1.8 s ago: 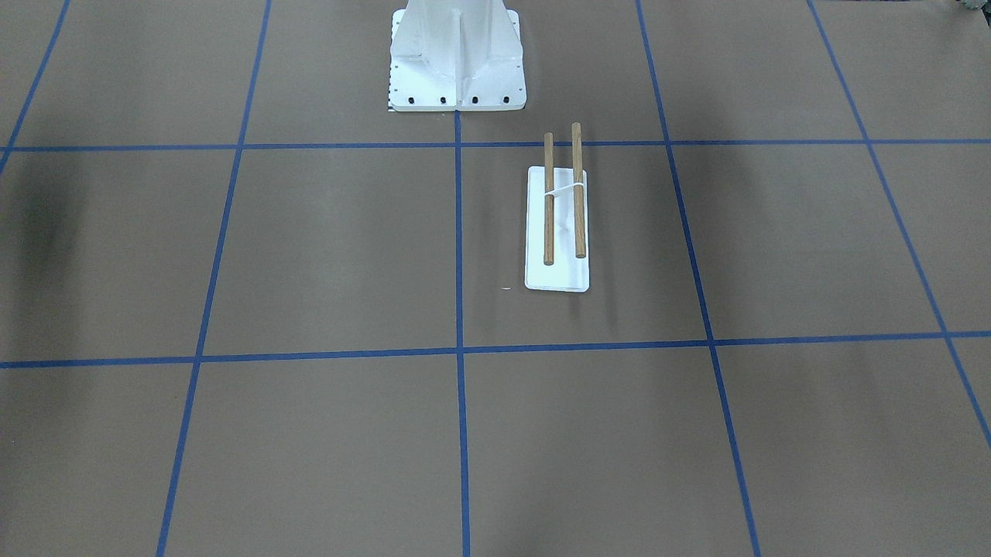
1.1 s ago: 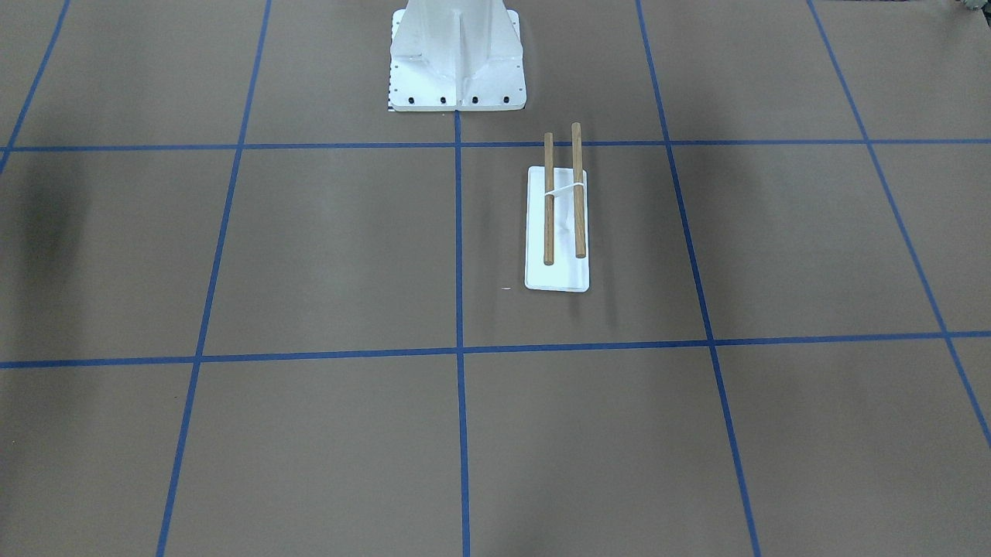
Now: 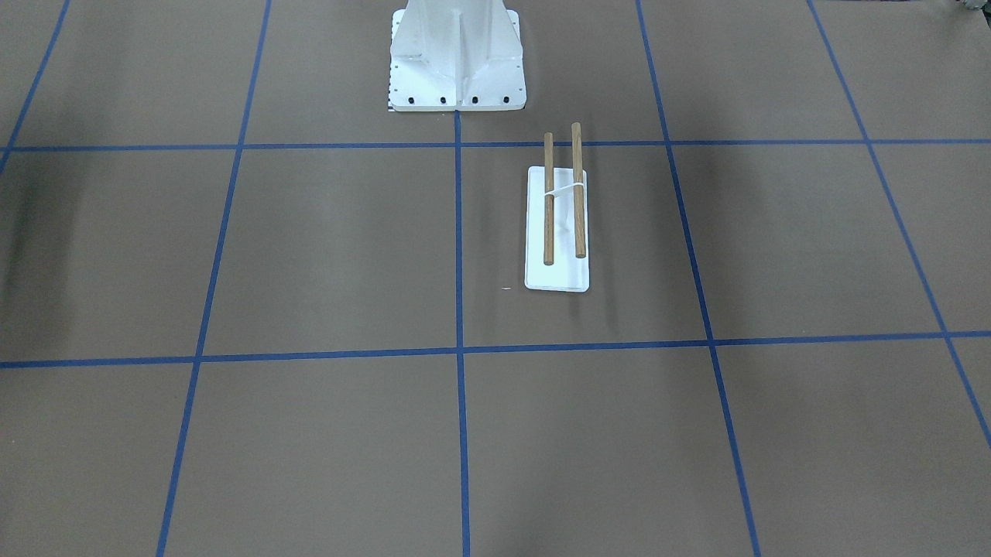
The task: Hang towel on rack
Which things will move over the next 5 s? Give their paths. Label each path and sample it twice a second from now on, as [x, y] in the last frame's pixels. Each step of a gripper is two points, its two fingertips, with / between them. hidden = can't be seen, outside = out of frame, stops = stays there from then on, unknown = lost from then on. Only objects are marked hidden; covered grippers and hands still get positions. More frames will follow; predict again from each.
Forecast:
blue towel: hidden hidden hidden hidden hidden hidden hidden [146, 328] [197, 316] [286, 294] [374, 273]
robot's left gripper: outside outside outside outside outside outside outside [893, 303]/[835, 286] [684, 292]/[633, 290] [585, 266]/[542, 286] [520, 245]/[486, 280]
robot's right gripper: outside outside outside outside outside outside outside [46, 323]/[43, 324] [226, 267]/[224, 268] [342, 236]/[340, 237] [385, 217]/[383, 218]

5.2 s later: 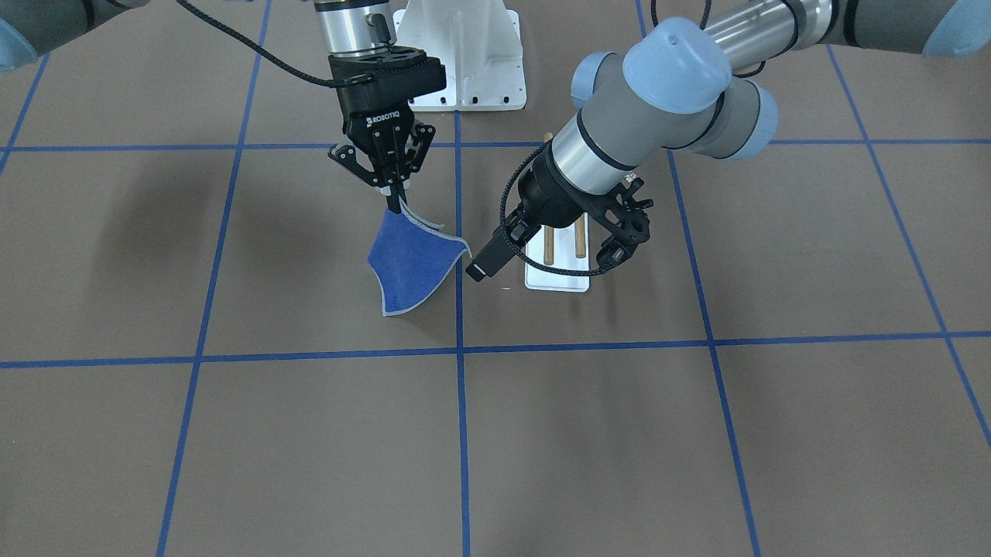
blue towel: [413, 263] [428, 260] [442, 256] [449, 247] [456, 238] [472, 226] [504, 208] [531, 208] [555, 215] [568, 218] [566, 218]
robot's left gripper: [504, 239]/[472, 275] [474, 218]/[442, 253] [449, 218]/[429, 236] [436, 226]/[435, 227] [435, 221]/[435, 222] [472, 187]/[471, 187] [510, 164]/[509, 164] [558, 176]/[557, 176] [608, 200]/[606, 200] [637, 218]/[635, 217] [674, 245]/[637, 228]
robot's right gripper: [400, 211]/[398, 212] [422, 204]/[421, 205] [425, 203]/[423, 204] [425, 197]/[417, 200] [417, 168]/[363, 189] [357, 220]/[288, 241] [282, 289]/[210, 312] [222, 328]/[145, 355] [173, 340]/[92, 371] [150, 342]/[67, 374] [135, 344]/[50, 376]

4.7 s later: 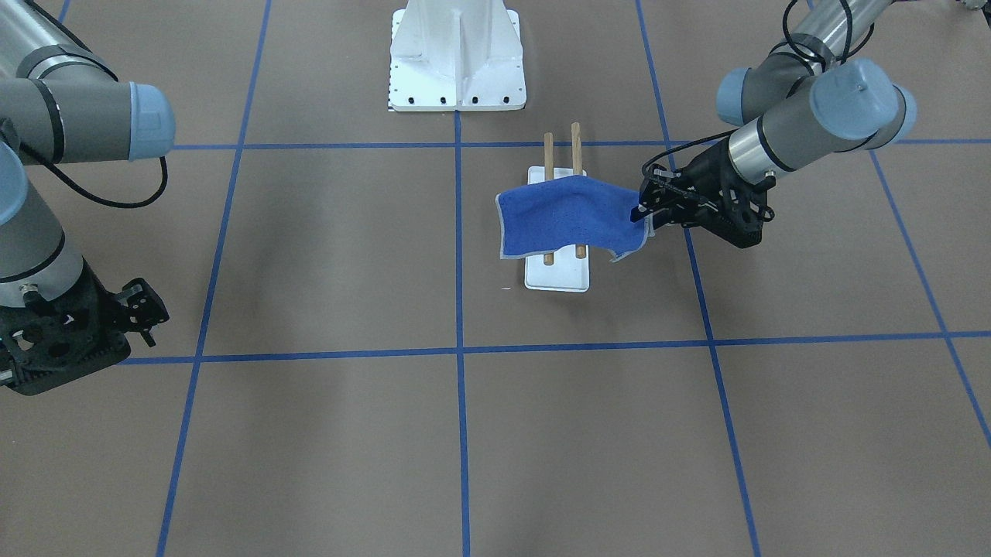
robot's left gripper: [645, 226]/[631, 218] [698, 255]/[652, 237] [808, 290]/[752, 275] [981, 283]/[915, 274] outside outside outside outside stops
robot's right gripper: [148, 342]/[65, 374] [114, 351]/[26, 380] outside outside outside outside outside stops

